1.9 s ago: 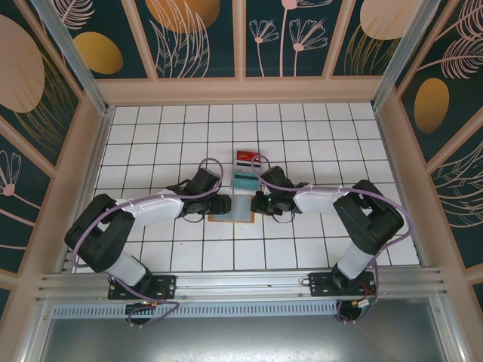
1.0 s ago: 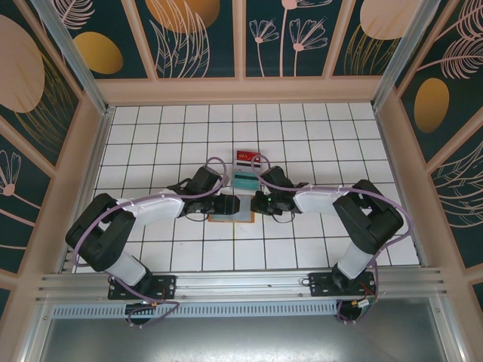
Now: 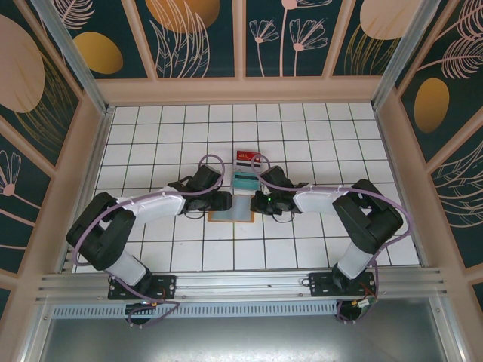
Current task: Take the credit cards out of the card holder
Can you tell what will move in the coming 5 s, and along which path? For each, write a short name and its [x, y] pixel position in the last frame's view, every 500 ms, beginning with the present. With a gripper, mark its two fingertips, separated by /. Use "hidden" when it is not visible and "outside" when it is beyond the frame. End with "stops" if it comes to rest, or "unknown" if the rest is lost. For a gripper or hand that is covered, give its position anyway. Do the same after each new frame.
robot's left gripper: [213, 202]/[228, 202] [216, 203]/[231, 202] [224, 203]/[238, 203] [233, 200]/[246, 200] [216, 192]/[231, 191] [211, 198]/[226, 197] [214, 200]/[229, 199] [219, 200]/[236, 199] [216, 200]/[235, 198] [212, 196]/[229, 196] [214, 195]/[229, 195]
robot's right gripper: [253, 207]/[256, 208] [253, 207]/[255, 208] [252, 207]/[255, 208] [252, 207]/[255, 208] [252, 207]/[255, 208] [252, 207]/[255, 207] [251, 207]/[254, 207] [251, 206]/[254, 207] [250, 205]/[255, 206] [256, 199]/[262, 200] [242, 195]/[247, 196]

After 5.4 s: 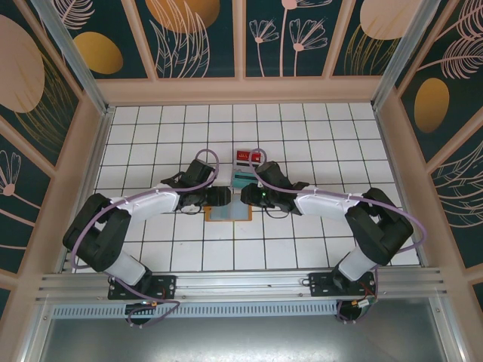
robot's left gripper: [212, 197]/[227, 197] [212, 201]/[227, 200] [225, 199]/[237, 198] [230, 197]/[241, 196] [214, 198]/[219, 198] [211, 201]/[217, 201] [214, 201]/[218, 201] [213, 201]/[215, 201] [213, 201]/[216, 201] [214, 202]/[219, 202] [209, 200]/[214, 200]
robot's right gripper: [243, 196]/[249, 197] [244, 198]/[250, 199] [248, 199]/[254, 200] [249, 198]/[255, 199] [230, 199]/[233, 200] [227, 202]/[230, 203] stops

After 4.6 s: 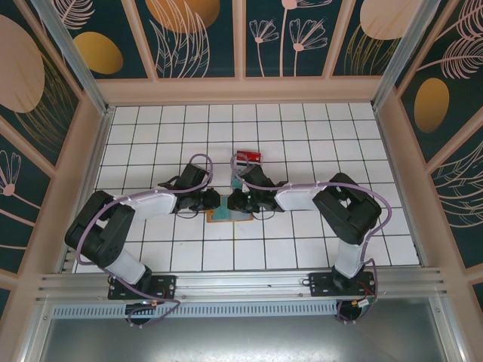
teal credit card: [221, 207] [220, 207] [221, 207] [222, 208] [225, 208] [229, 208] [237, 205] [247, 189] [245, 178] [243, 179] [241, 180]
robot's left gripper: [214, 202]/[218, 202] [209, 201]/[214, 201] [211, 203]/[216, 202] [211, 203]/[216, 202] [212, 203]/[215, 202] [212, 203]/[215, 202] [212, 203]/[215, 202] [209, 201]/[218, 199] [205, 191]/[220, 188] [201, 192]/[217, 190] [201, 193]/[217, 190]
robot's right gripper: [229, 205]/[232, 206] [229, 206]/[232, 206] [227, 205]/[231, 206] [228, 205]/[228, 205] [234, 205]/[234, 205] [232, 205]/[232, 205] [243, 202]/[243, 202] [251, 186]/[252, 186] [251, 171]/[251, 171] [246, 171]/[246, 171] [246, 177]/[246, 177]

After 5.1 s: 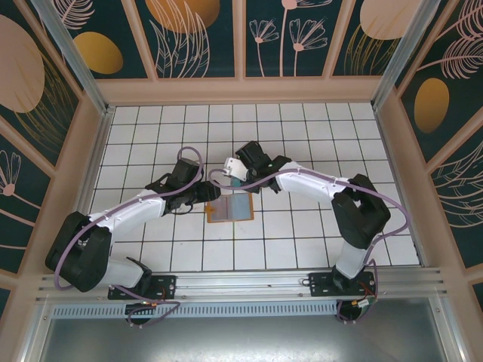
robot's left gripper: [201, 192]/[217, 190] [201, 195]/[215, 193] [206, 199]/[217, 197] [210, 203]/[220, 202] [211, 205]/[221, 203] [215, 204]/[226, 202] [220, 204]/[231, 202] [223, 201]/[234, 199] [209, 196]/[220, 194] [210, 203]/[221, 201] [212, 204]/[223, 202]
robot's right gripper: [246, 179]/[247, 177] [246, 173]/[250, 167] [250, 194]/[252, 193] [249, 207]/[250, 207] [247, 207]/[248, 206] [246, 206]/[247, 206] [245, 206]/[246, 206] [247, 206]/[249, 206] [250, 203]/[255, 203] stops

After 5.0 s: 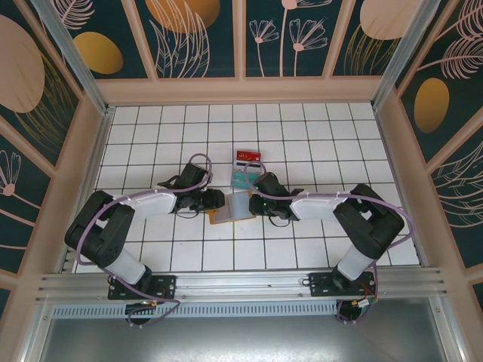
robot's left gripper: [212, 204]/[223, 202] [217, 203]/[227, 201] [212, 201]/[223, 199] [211, 203]/[222, 201] [214, 202]/[227, 200] [215, 202]/[233, 199] [219, 201]/[235, 198] [233, 199]/[247, 198] [213, 195]/[223, 193] [209, 202]/[215, 201] [210, 204]/[216, 203]
robot's right gripper: [252, 206]/[257, 206] [252, 206]/[256, 206] [252, 206]/[256, 206] [252, 205]/[256, 206] [251, 205]/[256, 206] [251, 205]/[256, 206] [251, 205]/[256, 206] [251, 205]/[256, 205] [252, 204]/[256, 204] [240, 193]/[243, 193] [231, 202]/[234, 202]

